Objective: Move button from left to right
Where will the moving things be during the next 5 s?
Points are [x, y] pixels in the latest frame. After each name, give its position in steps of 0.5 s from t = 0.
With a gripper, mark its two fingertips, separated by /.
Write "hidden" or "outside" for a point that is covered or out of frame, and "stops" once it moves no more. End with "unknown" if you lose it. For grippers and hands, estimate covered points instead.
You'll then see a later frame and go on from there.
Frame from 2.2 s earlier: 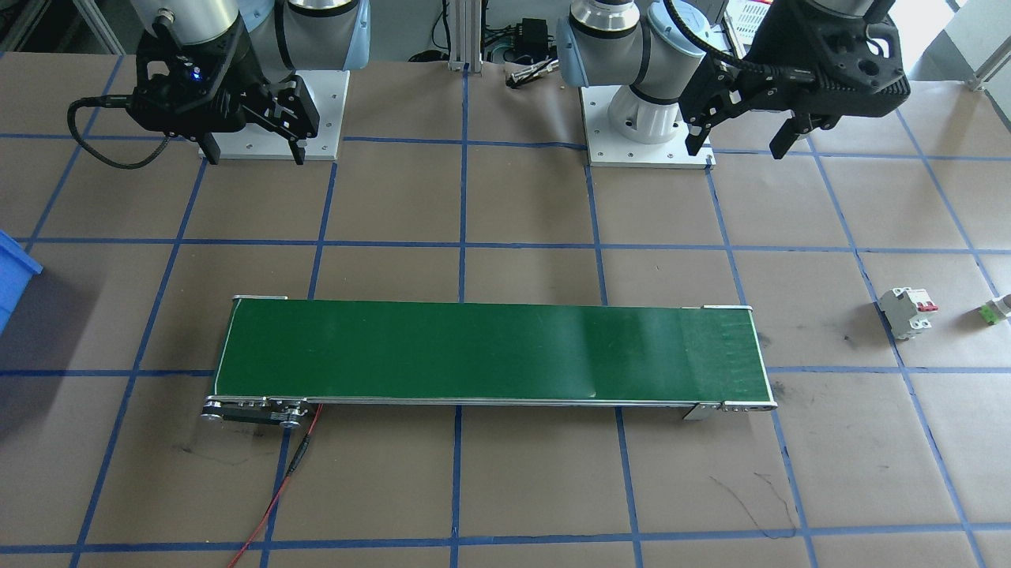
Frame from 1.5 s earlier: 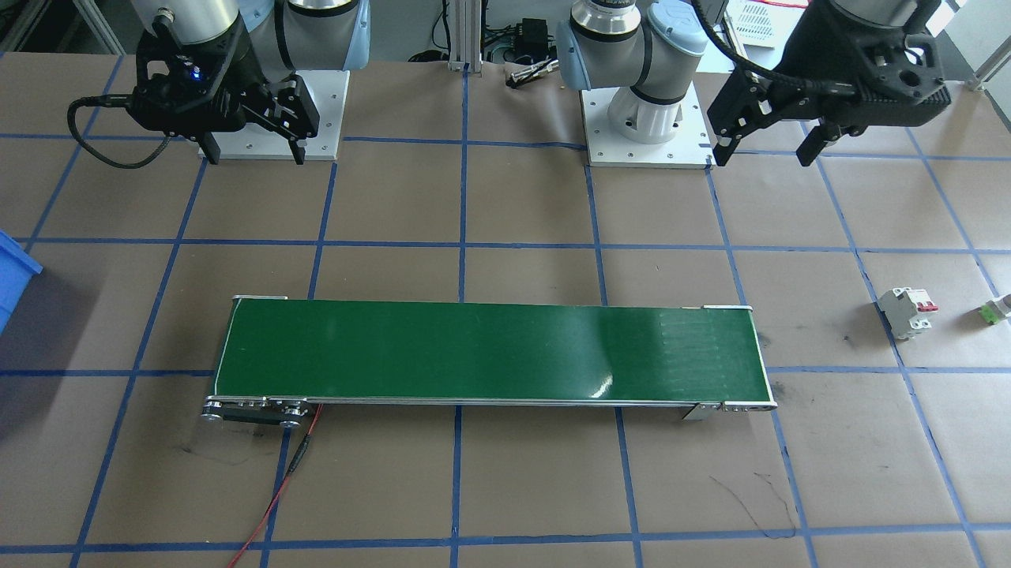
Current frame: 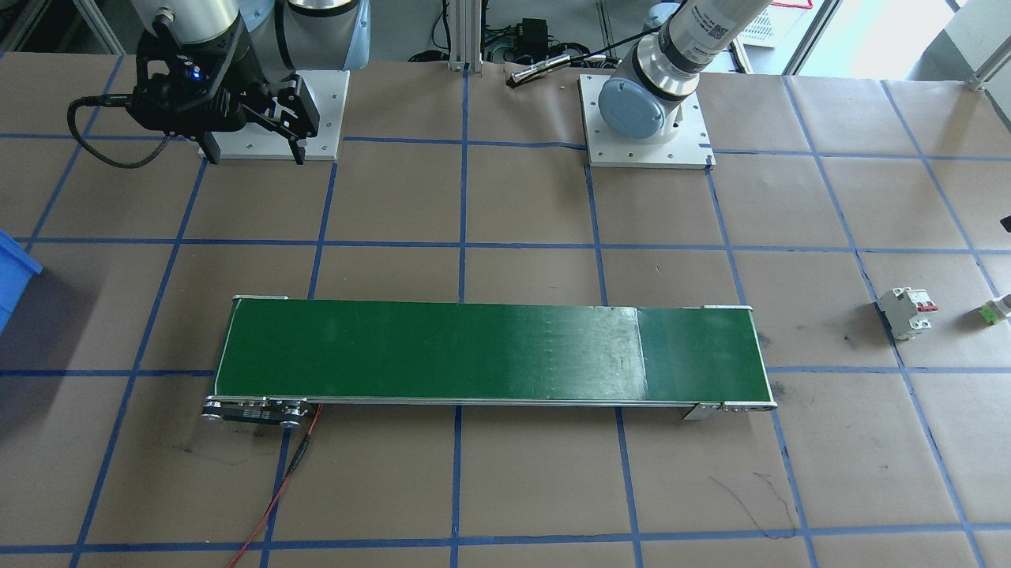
green push button with white body: [994, 312] [994, 312] [994, 312] [994, 312] [994, 312] [994, 311] [997, 300] [1001, 289] [987, 276] [946, 258] [883, 267]
right gripper: [1003, 226]/[1009, 237] outside outside outside [994, 325]/[1005, 303] [991, 318]/[999, 305] [994, 307]/[1002, 294] [997, 296]/[1004, 283] [982, 284]/[991, 270] [940, 272]/[951, 254] [878, 283]/[889, 264]

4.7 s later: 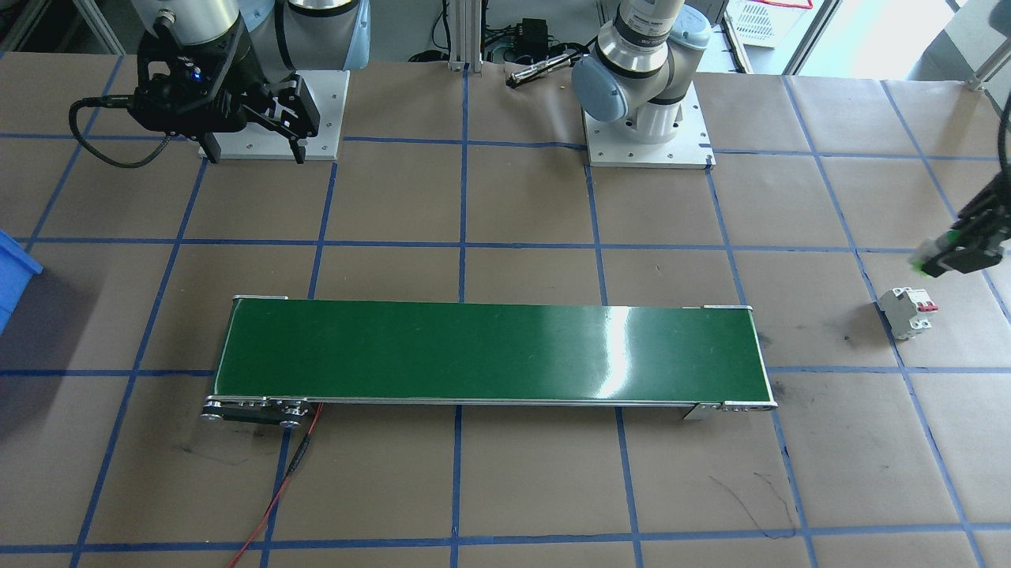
green push button with white body: [932, 252] [858, 275] [784, 297] [714, 319] [715, 333] [710, 334] [706, 335] [696, 336] [654, 335] [613, 335] [570, 334]
left gripper: [213, 163]/[300, 163] [213, 163]/[300, 163] [213, 163]/[300, 163] [213, 163]/[300, 163] [213, 163]/[300, 163] [213, 163]/[300, 163] [213, 163]/[300, 163] [214, 165]/[301, 165] [223, 187]/[307, 187] [231, 209]/[312, 209] [233, 240]/[311, 239]
right gripper: [926, 268]/[938, 249] [854, 290]/[864, 271] [783, 311]/[790, 293] [716, 332]/[720, 315] [716, 346]/[722, 325] [716, 348]/[723, 324] [716, 350]/[723, 323] [716, 352]/[724, 322] [723, 349]/[732, 322] [729, 346]/[740, 322] [697, 301]/[730, 280]

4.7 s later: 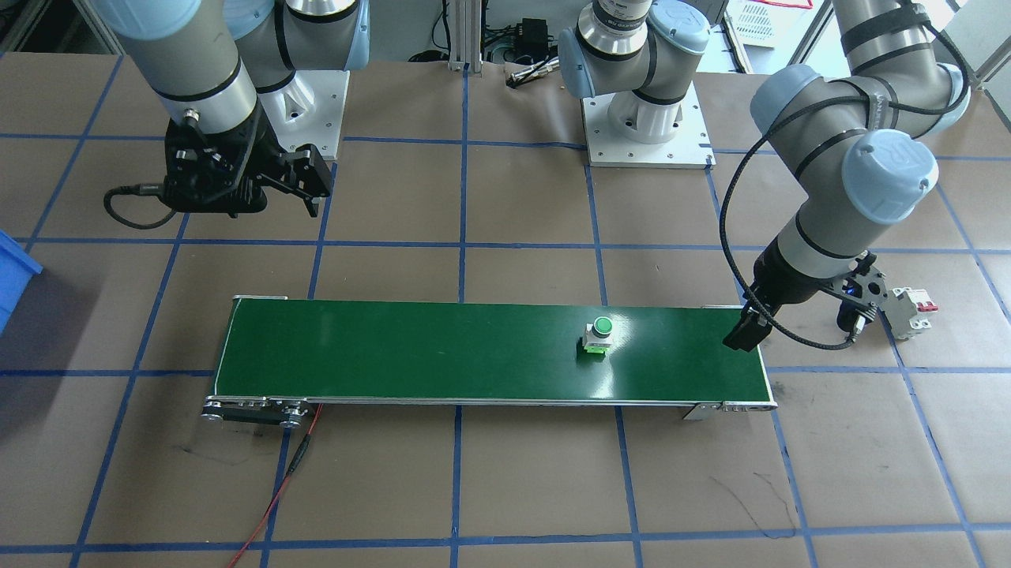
green push button with white body: [599, 334] [555, 334] [512, 333] [467, 332] [422, 332] [377, 331] [331, 329] [262, 319] [192, 309] [134, 301] hidden
left gripper: [234, 216]/[314, 216] [233, 252]/[310, 250] [232, 288]/[306, 285] [247, 298]/[319, 295] [266, 301]/[337, 300] [282, 309]/[352, 308] [288, 324]/[351, 322] [231, 317]/[282, 313] [174, 309]/[212, 304] [126, 303]/[153, 297] outside
right gripper: [731, 346]/[742, 322] [679, 279]/[723, 258] [627, 213]/[704, 195] [617, 191]/[702, 176] [617, 180]/[706, 170] [618, 173]/[708, 165] [618, 172]/[708, 162] [618, 168]/[708, 159] stops

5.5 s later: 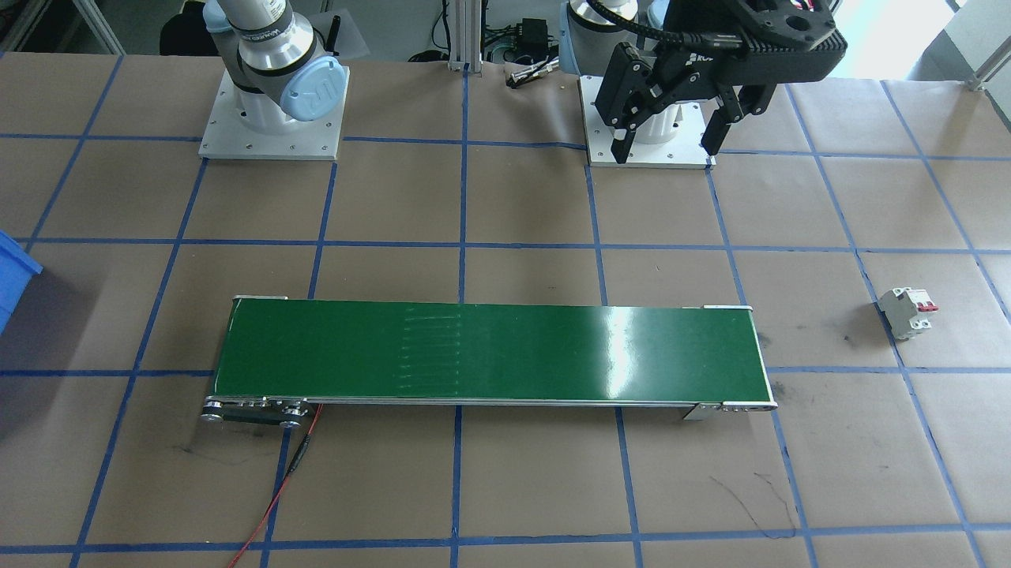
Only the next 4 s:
right gripper: [619, 163]/[711, 155] [619, 163]/[711, 155] [619, 164]/[711, 156] [619, 165]/[711, 157] [624, 171]/[715, 163] [633, 179]/[724, 171] [641, 187]/[734, 178] [633, 180]/[725, 173] [626, 174]/[717, 169]

